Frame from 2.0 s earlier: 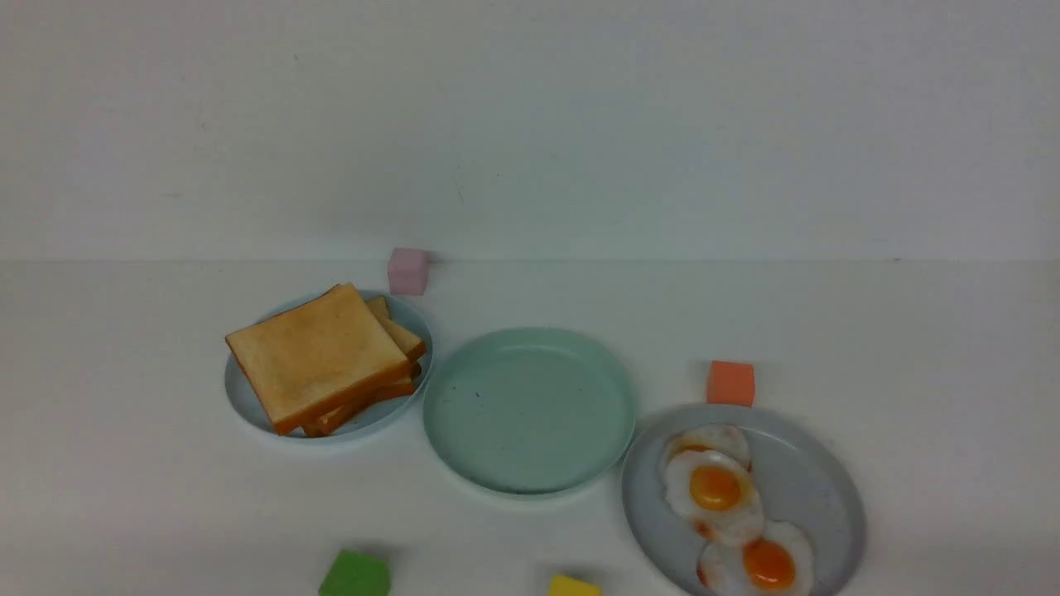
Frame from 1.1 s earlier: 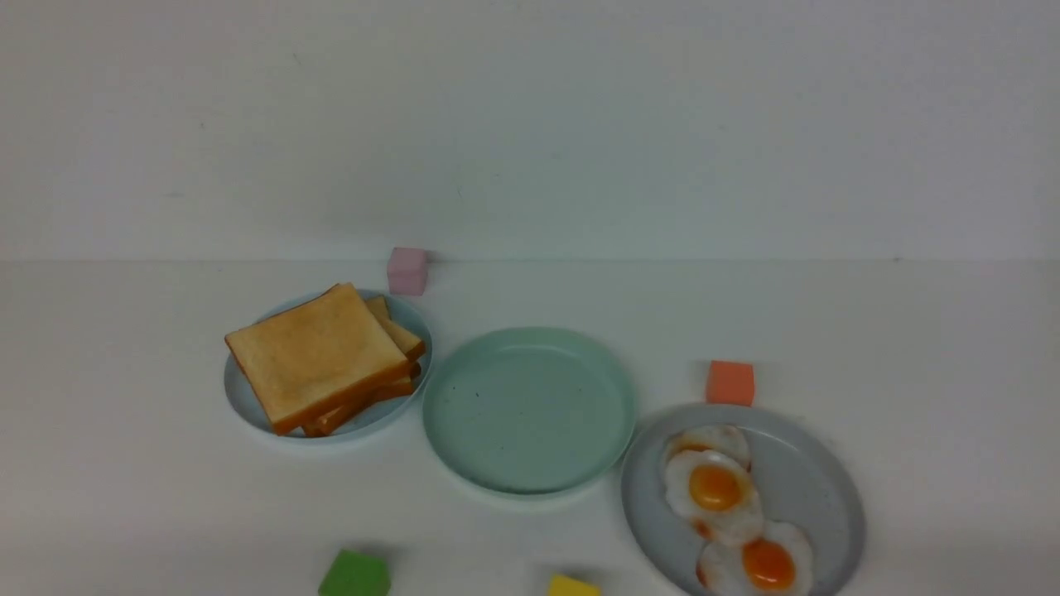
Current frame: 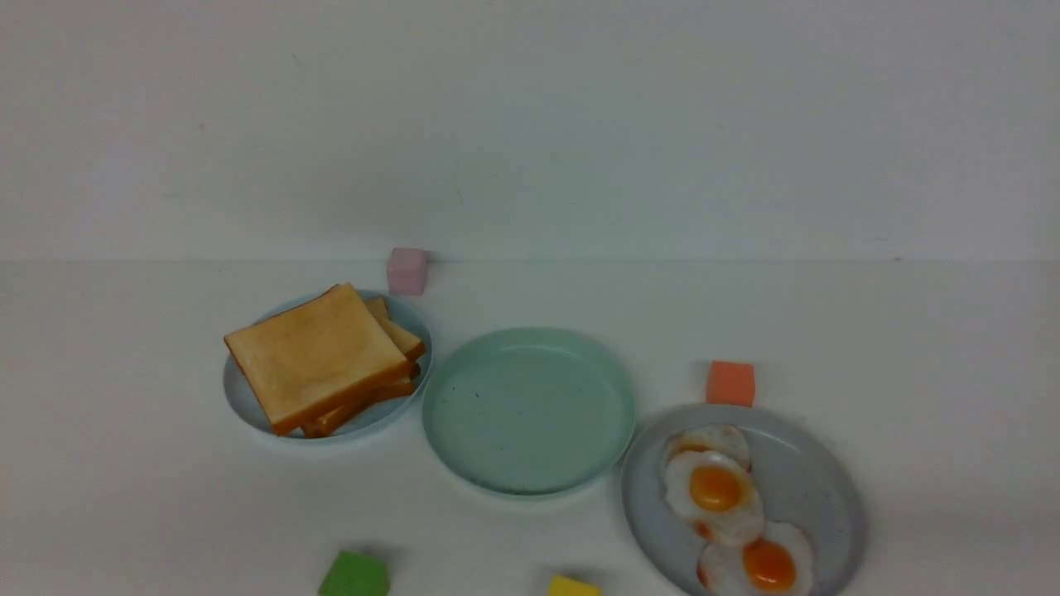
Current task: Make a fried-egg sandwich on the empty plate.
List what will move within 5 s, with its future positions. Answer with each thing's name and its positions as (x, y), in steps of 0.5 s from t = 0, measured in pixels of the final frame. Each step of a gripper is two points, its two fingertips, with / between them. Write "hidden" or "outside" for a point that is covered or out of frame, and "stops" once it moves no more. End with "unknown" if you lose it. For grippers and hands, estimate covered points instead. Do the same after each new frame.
slice of toast: (318, 356) (318, 356) (318, 356) (318, 356) (318, 356) (318, 356) (318, 354) (357, 349) (468, 349) (518, 367) (525, 407)
robot's left gripper: outside outside (176, 340)/(209, 319) (243, 363)/(272, 342) (216, 392)/(258, 355) (255, 394)/(290, 357) (270, 384)/(283, 369) (251, 337)/(261, 328) (392, 325)/(401, 322) (488, 362)/(497, 360) (445, 384)/(494, 377)
robot's right gripper: outside outside outside (869, 470)/(905, 473) (870, 475)/(906, 478) (865, 471)/(900, 475) (865, 471)/(900, 475) (865, 472)/(900, 476) (866, 482)/(902, 485) (867, 487)/(903, 490) (889, 464)/(930, 465)

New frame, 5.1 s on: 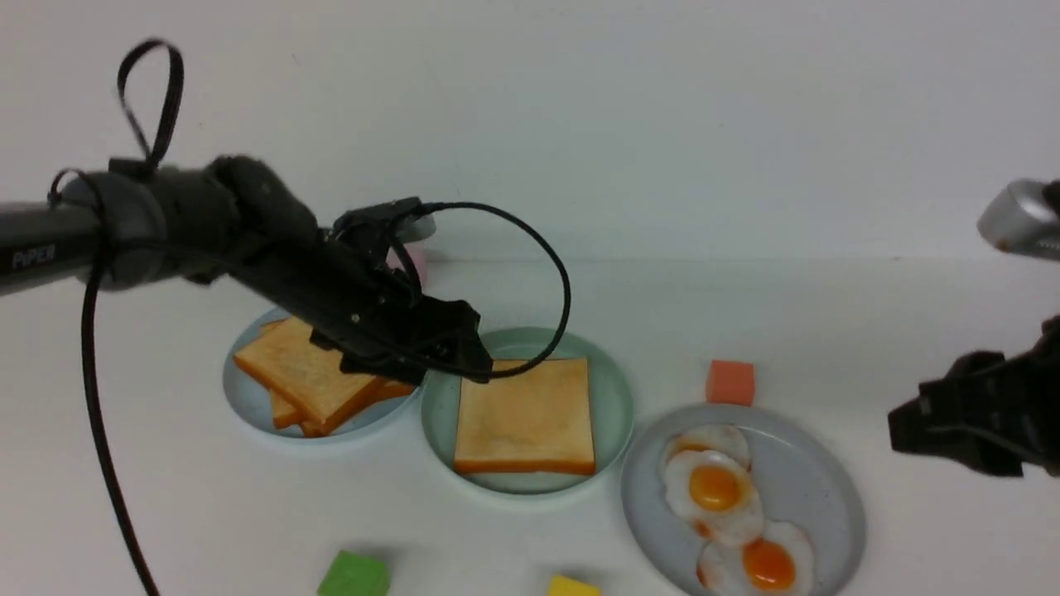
fried egg: (714, 495) (714, 495) (713, 490) (712, 465) (710, 440) (643, 417) (533, 394) stops
robot's left gripper: (431, 376)/(490, 374) (422, 264)/(446, 266) (391, 390)/(391, 390) (400, 403)/(400, 403) (401, 405)/(401, 405) (354, 364)/(355, 365) (343, 356)/(350, 356) (192, 361)/(217, 345) (226, 372)/(262, 334) (256, 370)/(285, 332) (270, 356)/(278, 346)
robot's right gripper: (890, 434)/(936, 434) (809, 445)/(859, 440) (750, 450)/(785, 451) (731, 480)/(765, 484) (739, 490)/(741, 490) (670, 367)/(673, 367) (555, 382)/(571, 381) (569, 258)/(622, 251) (641, 277)/(697, 265) (646, 290)/(701, 277) (643, 304)/(697, 292)

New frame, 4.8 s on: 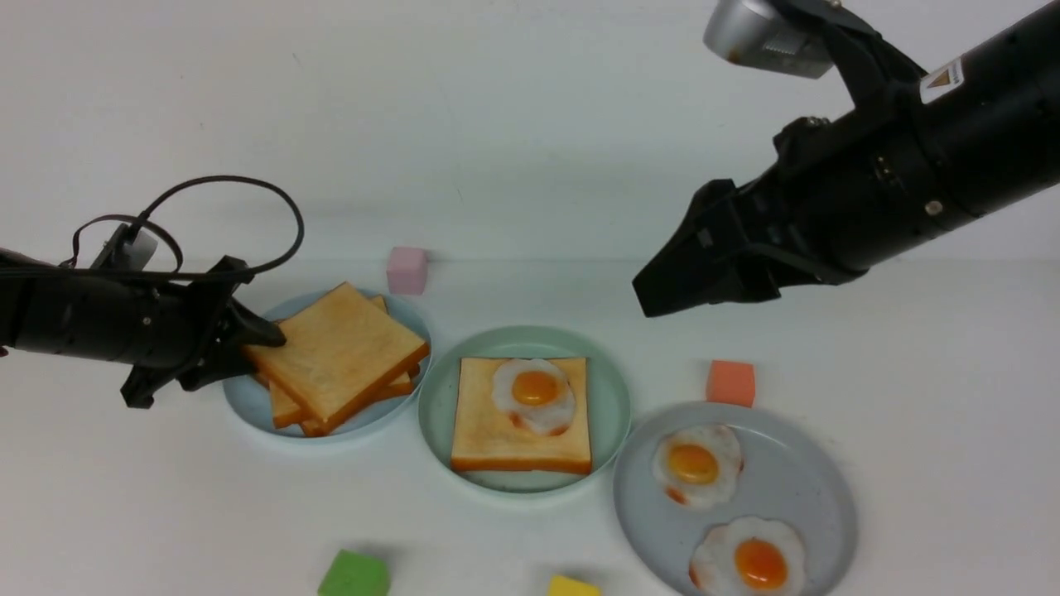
slice of toast: (336, 354) (336, 346) (455, 328) (512, 362) (518, 394) stops
robot's left gripper: (262, 359)/(282, 335) (264, 329)/(271, 322) (398, 271)/(404, 268) (472, 304)/(477, 300) (471, 341)/(476, 337) (457, 339)/(481, 324) (436, 268)/(470, 250) (485, 133)/(496, 127) (378, 294)/(378, 294) (310, 448)/(310, 448) (241, 419)/(241, 419)
robot's right gripper: (645, 296)/(700, 283) (645, 310)/(699, 297) (709, 344)/(745, 336) (740, 361)/(740, 361) (731, 353)/(732, 353) (730, 350)/(730, 350) (760, 343)/(762, 343) (872, 380)/(874, 379) outside outside outside

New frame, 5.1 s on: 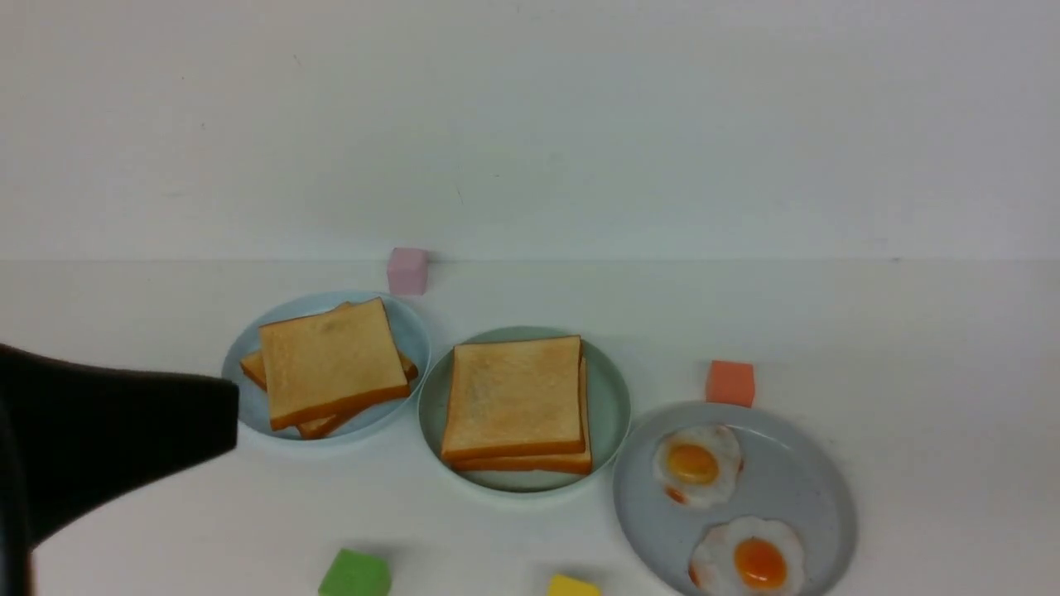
robot's left gripper: (228, 412)/(228, 412) (125, 386)/(127, 386) outside outside stops

